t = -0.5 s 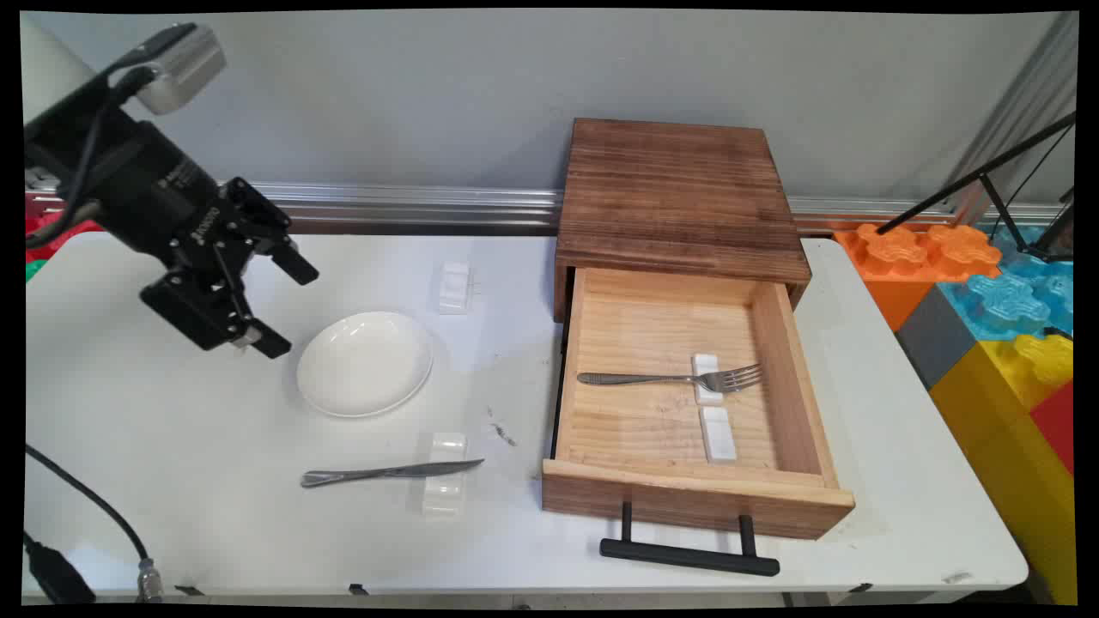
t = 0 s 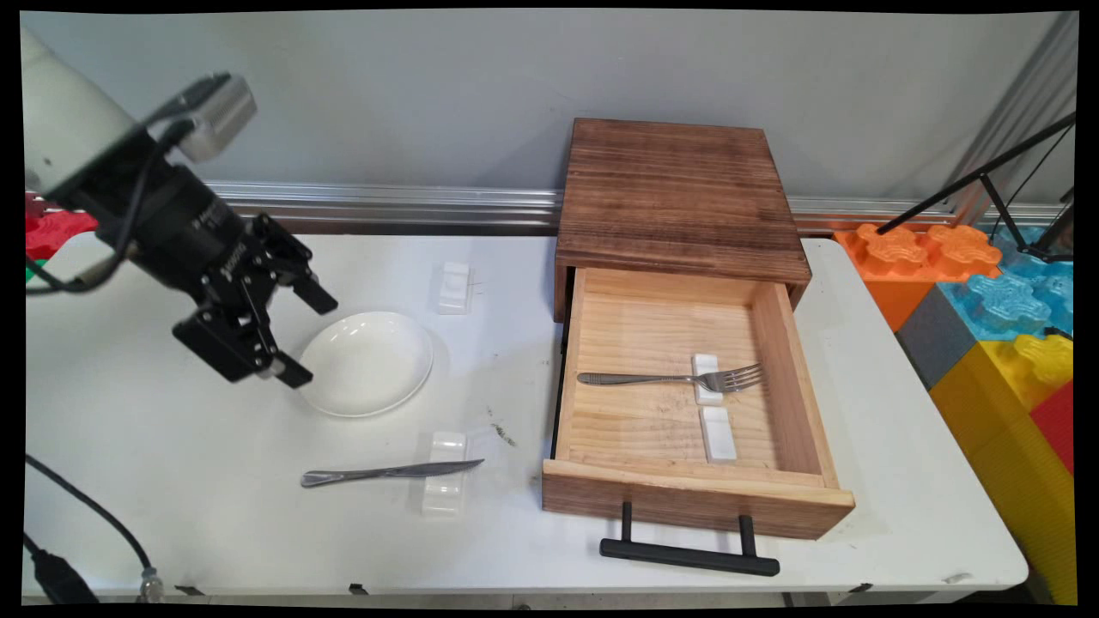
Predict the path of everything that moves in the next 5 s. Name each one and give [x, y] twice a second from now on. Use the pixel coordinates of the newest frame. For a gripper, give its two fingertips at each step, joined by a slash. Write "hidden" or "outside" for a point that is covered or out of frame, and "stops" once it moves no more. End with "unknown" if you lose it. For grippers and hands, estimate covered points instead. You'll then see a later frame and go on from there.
silver table knife: [392, 472] [392, 472] [392, 472] [392, 472] [392, 472] [392, 472] [391, 472] [388, 470] [388, 462] [401, 424] [438, 364]
black robot gripper: [333, 307]/[307, 379] [347, 346]/[324, 417] [361, 385]/[341, 454] [374, 417]/[356, 485] [384, 425]/[366, 491] [393, 432]/[375, 497] [398, 448]/[387, 488] [394, 464]/[390, 480] [393, 457]/[390, 472] [406, 420]/[402, 436] [441, 362]/[438, 378]

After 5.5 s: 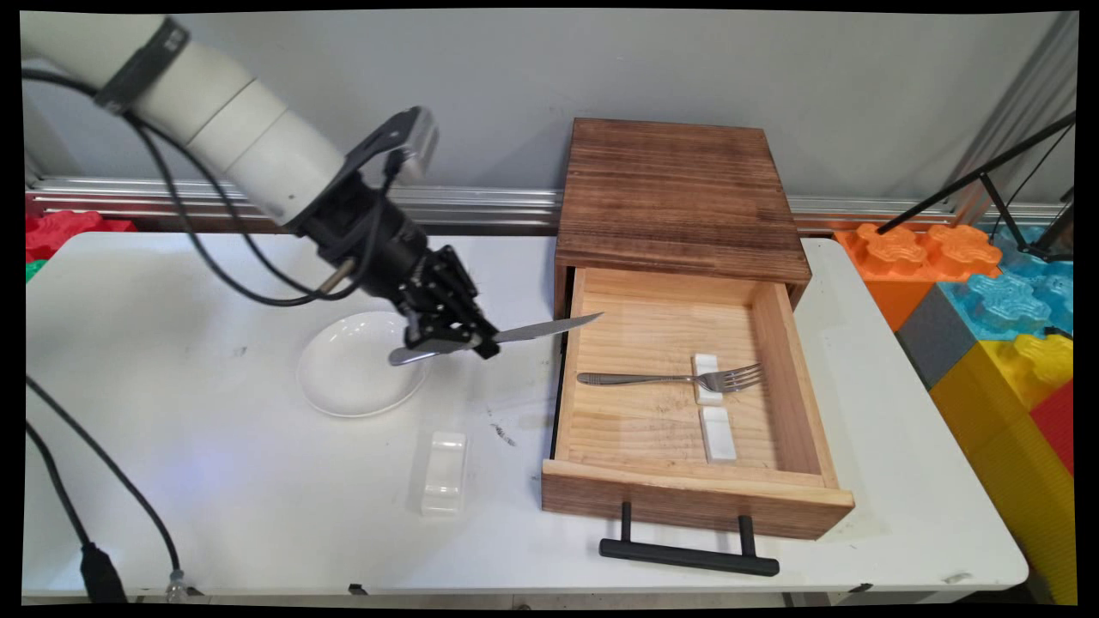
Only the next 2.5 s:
silver table knife: [495, 338] [569, 338] [622, 355] [673, 373] [692, 399] [685, 426]
black robot gripper: [496, 335]/[495, 350] [569, 335]/[567, 350] [622, 352]/[621, 367] [675, 371]/[673, 385] [698, 397]/[697, 408] [697, 422]/[695, 431]

